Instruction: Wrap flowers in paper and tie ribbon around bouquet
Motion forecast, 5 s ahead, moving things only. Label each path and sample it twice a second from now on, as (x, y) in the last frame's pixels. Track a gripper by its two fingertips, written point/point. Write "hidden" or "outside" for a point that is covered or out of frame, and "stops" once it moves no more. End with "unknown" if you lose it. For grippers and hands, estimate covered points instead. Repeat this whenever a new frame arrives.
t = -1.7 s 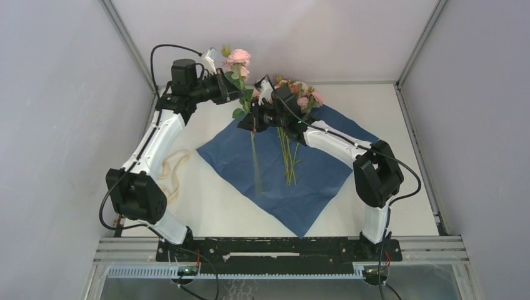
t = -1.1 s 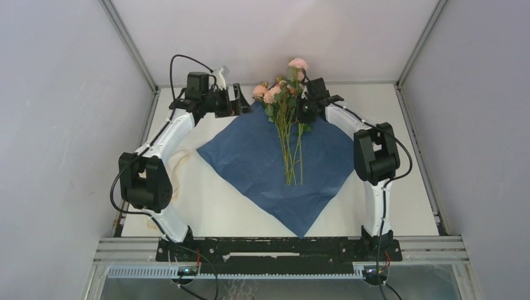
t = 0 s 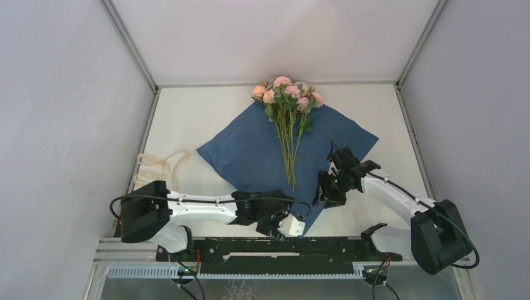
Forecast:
blue wrapping paper: (287, 163) (287, 157) (287, 151) stops
robot's left gripper: (280, 201)/(273, 224) (281, 202)/(281, 202) (278, 179)/(278, 179) (274, 181)/(274, 181) (275, 182)/(275, 182) (266, 161)/(270, 166) (283, 183)/(283, 186) (260, 192)/(260, 192) (247, 180)/(247, 182) (302, 193)/(302, 193) (300, 188)/(300, 188)
robot's right gripper: (314, 204)/(324, 206) (315, 196)/(325, 199) (316, 160)/(325, 163) (313, 164)/(325, 168) (306, 169)/(317, 172) (314, 177)/(314, 177) stops

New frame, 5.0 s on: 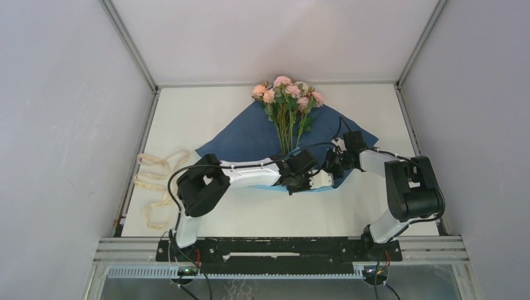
robot's left gripper: (298, 188)/(298, 188) (275, 193)/(275, 193) (259, 192)/(259, 192) (249, 199)/(249, 199) (261, 183)/(261, 183) (251, 190)/(251, 190) (238, 194)/(238, 194) (287, 173)/(287, 174) stops
robot's right gripper: (315, 178)/(315, 178) (318, 177)/(318, 177) (318, 177)/(318, 177) (319, 177)/(319, 177) (319, 177)/(319, 177) (320, 177)/(320, 177) (321, 177)/(321, 177) (320, 177)/(321, 178) (328, 166)/(341, 173) (314, 184)/(329, 195) (323, 186)/(324, 186)

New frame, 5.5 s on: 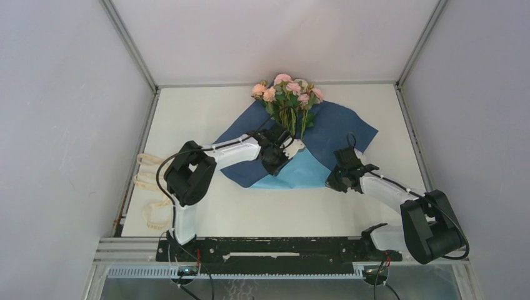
blue wrapping paper: (289, 145) (290, 145) (290, 144) (289, 144) (287, 143) (284, 143) (272, 143) (265, 143) (265, 143) (265, 142) (260, 143)
pink rose stem: (287, 123) (287, 123) (287, 123) (287, 123) (285, 121) (285, 121) (284, 121) (282, 121) (282, 121) (282, 121) (277, 123)
pink rose spray: (302, 125) (302, 125) (302, 125) (302, 125) (300, 124) (300, 123) (295, 122) (292, 122) (291, 122) (291, 122) (286, 123)
robot's left gripper: (276, 173)/(277, 174) (302, 168)/(305, 172) (302, 170)/(305, 174) (300, 168)/(303, 172) (291, 161)/(297, 167) (275, 164)/(281, 168) (278, 174)/(280, 175) (261, 154)/(269, 156) (285, 134)/(296, 143) (284, 133)/(284, 133) (263, 138)/(263, 138)
robot's right gripper: (328, 185)/(328, 185) (328, 185)/(328, 185) (324, 176)/(338, 187) (332, 178)/(332, 178) (331, 164)/(331, 164) (323, 160)/(323, 160) (299, 165)/(299, 165) (288, 175)/(288, 175) (284, 175)/(284, 175) (286, 176)/(286, 176) (277, 183)/(284, 173)

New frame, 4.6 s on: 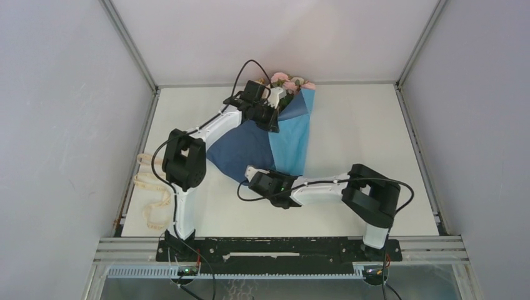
blue wrapping paper: (265, 142) (257, 144) (254, 144) (251, 147) (250, 148) (249, 148) (259, 154) (261, 155) (259, 155) (259, 155) (268, 153)
pink rose stem: (282, 121) (275, 124) (272, 124) (268, 127) (266, 128) (266, 128) (274, 132) stops
peach rose stem: (272, 123) (264, 124) (262, 124) (258, 127) (256, 128) (256, 128) (263, 133) stops
pink rose spray: (291, 122) (284, 124) (281, 124) (277, 127) (275, 128) (275, 128) (284, 132) stops
robot's left gripper: (278, 131)/(278, 131) (264, 140)/(264, 140) (260, 138)/(260, 138) (255, 144)/(255, 144) (255, 148)/(255, 148) (255, 148)/(255, 148) (276, 151)/(276, 151) (269, 153)/(269, 153) (244, 149)/(257, 146) (189, 165)/(206, 154) (220, 156)/(220, 156)
robot's right gripper: (284, 180)/(287, 174) (280, 170)/(288, 163) (278, 177)/(281, 175) (292, 176)/(299, 174) (281, 160)/(288, 164) (285, 161)/(285, 161) (314, 159)/(314, 159) (289, 156)/(290, 156) (274, 168)/(274, 168) stops

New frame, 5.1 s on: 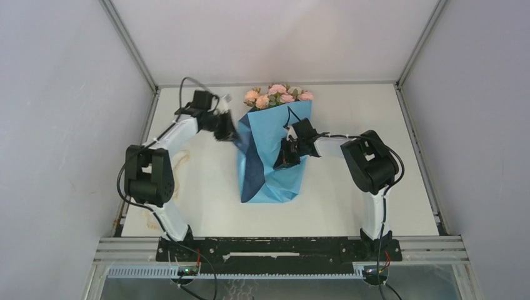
blue wrapping paper: (273, 151) (285, 148) (285, 148) (287, 148) stops
peach rose stem: (266, 135) (272, 133) stops
robot's left gripper: (242, 141)/(242, 141) (289, 121)/(289, 121) (286, 133)/(286, 133) (304, 130)/(304, 130) (309, 127)/(309, 127) (305, 137)/(305, 137) (304, 137)/(304, 137) (300, 129)/(306, 131) (296, 163)/(296, 164) (300, 191)/(300, 199) (296, 178)/(296, 178)
robot's right gripper: (275, 167)/(275, 167) (279, 165)/(279, 165) (296, 149)/(300, 152) (300, 160)/(300, 160) (294, 159)/(294, 159) (307, 151)/(315, 155) (298, 145)/(306, 150) (301, 153)/(301, 153) (303, 154)/(303, 154) (305, 154)/(305, 154) (306, 151)/(306, 151)

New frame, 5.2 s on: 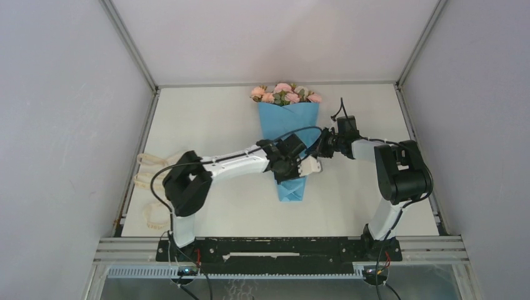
blue wrapping paper: (289, 146) (288, 155) (289, 155) (289, 156) (289, 158) (289, 160) (289, 161) (289, 162) (289, 162) (294, 161) (300, 159)
pink rose stem: (286, 132) (283, 140) (284, 140) (284, 141) (283, 142) (283, 143) (283, 144) (283, 145) (283, 145) (286, 145) (291, 144)
peach rose stem: (275, 132) (271, 140) (271, 141) (271, 141) (270, 142) (270, 143) (271, 144) (271, 145) (271, 145) (274, 145) (278, 146)
pink rose spray: (297, 134) (295, 142) (295, 142) (294, 142) (294, 144) (294, 146) (294, 147) (294, 148) (294, 148) (297, 147) (302, 145)
cream ribbon: (161, 186) (161, 186) (161, 186) (161, 186) (161, 186) (161, 186) (161, 186) (161, 186) (161, 184) (179, 181) (204, 176)
robot's left gripper: (287, 180)/(287, 180) (288, 199)/(286, 207) (297, 177)/(298, 189) (300, 186)/(299, 199) (294, 181)/(294, 198) (174, 146)/(193, 154) (144, 213)/(167, 216) (137, 214)/(158, 218) (132, 209)/(154, 208) (164, 192)/(164, 192) (246, 125)/(246, 125)
robot's right gripper: (307, 151)/(307, 151) (306, 157)/(306, 157) (307, 153)/(310, 154) (303, 151)/(312, 156) (301, 156)/(301, 156) (304, 158)/(304, 158) (304, 161)/(304, 161) (304, 160)/(304, 160) (305, 160)/(305, 160) (310, 157)/(310, 157) (319, 153)/(319, 153)

